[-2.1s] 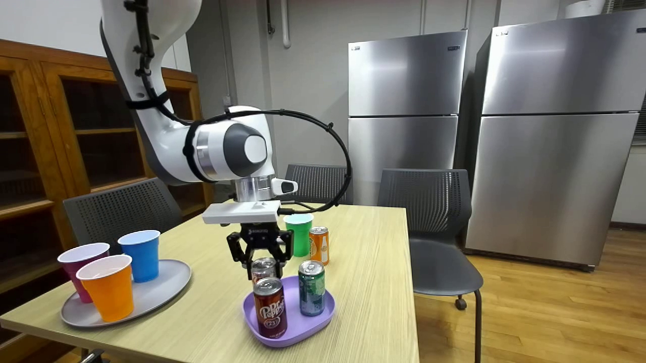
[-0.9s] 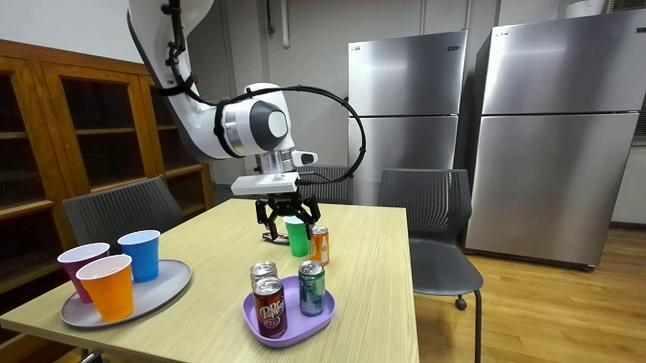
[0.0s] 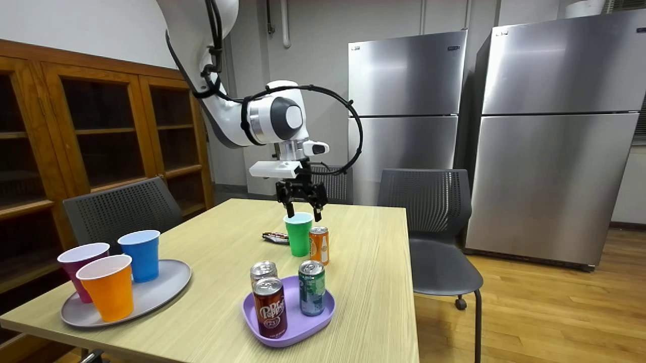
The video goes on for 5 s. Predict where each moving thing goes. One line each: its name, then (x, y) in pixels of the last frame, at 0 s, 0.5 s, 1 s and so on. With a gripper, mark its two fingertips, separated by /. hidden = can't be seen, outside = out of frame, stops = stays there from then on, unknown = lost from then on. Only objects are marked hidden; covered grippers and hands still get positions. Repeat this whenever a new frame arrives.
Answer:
green plastic cup: (299, 235) (299, 235) (299, 235) (299, 235) (296, 235) (291, 235) (279, 231) (248, 230) (218, 228) (191, 230) (173, 237)
gripper: (319, 221)/(292, 218) (309, 220)/(290, 215) (305, 228)/(291, 221) (303, 237)/(294, 230) (300, 238)/(296, 236) (299, 235)/(298, 234) (288, 226)/(287, 226) (262, 218)/(261, 218) (232, 218)/(231, 217) (209, 227)/(207, 226) (194, 231)/(192, 231)

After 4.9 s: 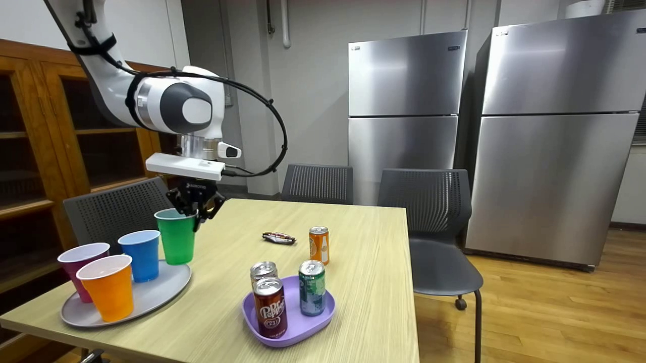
green plastic cup: (177, 236) (162, 239) (157, 242) (155, 247) (158, 258) (158, 263) stops
gripper: (197, 231)/(195, 231) (184, 233)/(182, 233) (175, 233)/(172, 233) (175, 240)/(173, 240) (178, 250)/(176, 250) (177, 254)/(175, 254) (175, 257)/(173, 257) (173, 260)/(171, 260) (178, 261)/(167, 261) (190, 249)/(160, 248) (205, 226)/(170, 227)

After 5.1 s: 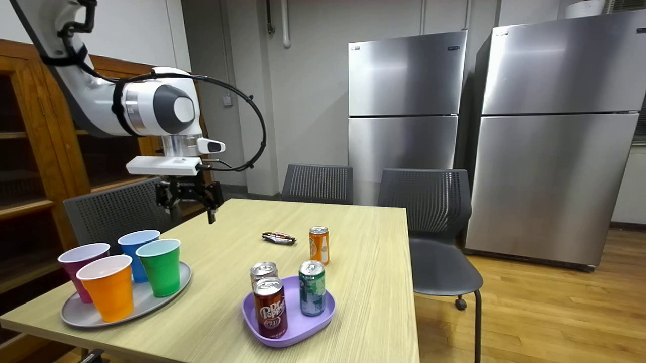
gripper: (212, 222)/(177, 222) (247, 213)/(215, 212) (281, 218)/(251, 218) (288, 221)/(259, 221) (292, 222)/(263, 222) (310, 221)/(282, 220) (324, 224)/(296, 222) (328, 232)/(300, 230) (331, 237)/(304, 235) stops

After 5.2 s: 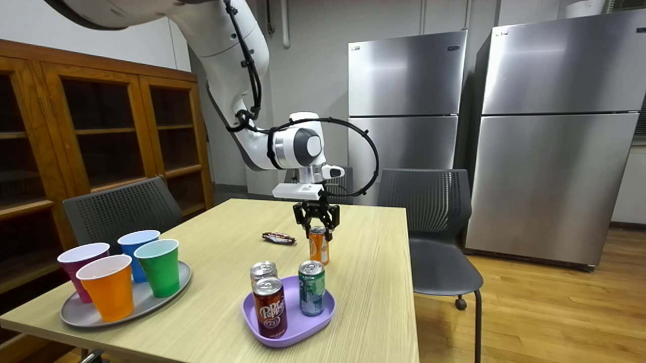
orange soda can: (319, 246) (319, 245) (315, 239) (309, 234) (302, 236) (298, 242) (294, 249) (292, 255) (292, 263) (293, 270) (293, 273)
gripper: (330, 240)/(310, 238) (330, 240)/(312, 239) (328, 233)/(310, 232) (321, 227)/(301, 227) (314, 228)/(292, 229) (311, 233)/(288, 235) (306, 240)/(282, 242) (305, 245)/(281, 248) (305, 253)/(280, 257) (305, 260)/(280, 265) (308, 261)/(276, 266)

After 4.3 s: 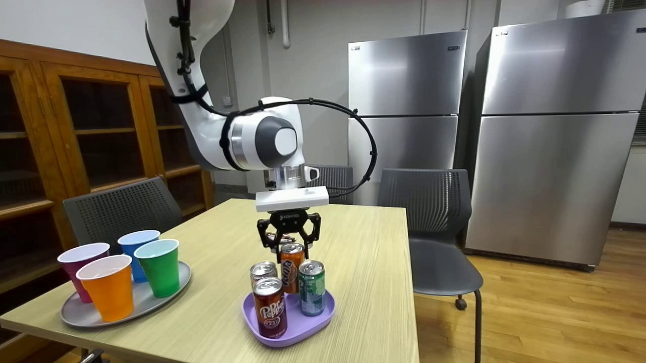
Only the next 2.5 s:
gripper: (305, 258)/(281, 262) (304, 264)/(279, 268) (311, 253)/(275, 260) (315, 239)/(279, 244) (318, 227)/(283, 229) (321, 213)/(285, 215)

